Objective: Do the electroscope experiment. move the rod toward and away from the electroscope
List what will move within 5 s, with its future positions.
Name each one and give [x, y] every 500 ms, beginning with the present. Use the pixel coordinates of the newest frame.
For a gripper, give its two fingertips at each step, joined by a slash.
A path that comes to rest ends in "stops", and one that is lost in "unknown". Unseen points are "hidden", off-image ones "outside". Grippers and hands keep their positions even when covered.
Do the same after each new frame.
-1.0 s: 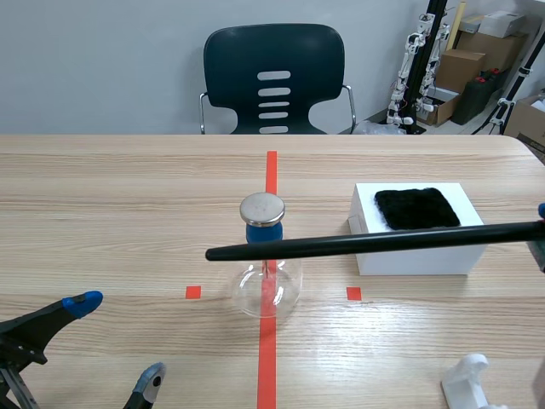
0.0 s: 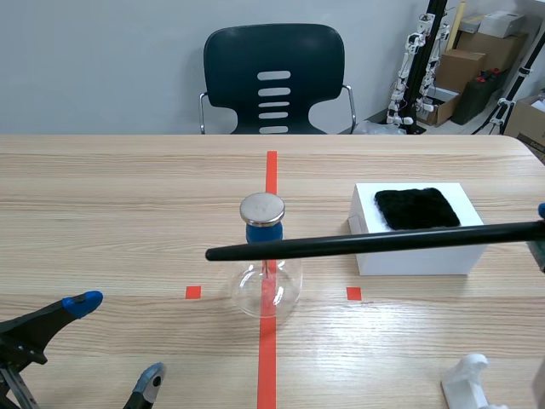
black rod: [392, 241] [405, 147] [419, 52] [358, 97] [342, 148] [342, 121] [442, 74] [505, 115] [516, 141] [520, 138] [521, 134]
right gripper: [541, 210]/[535, 238] outside outside [459, 42]/[455, 63] [426, 93]/[427, 113] [436, 75]/[435, 97] outside outside outside outside outside

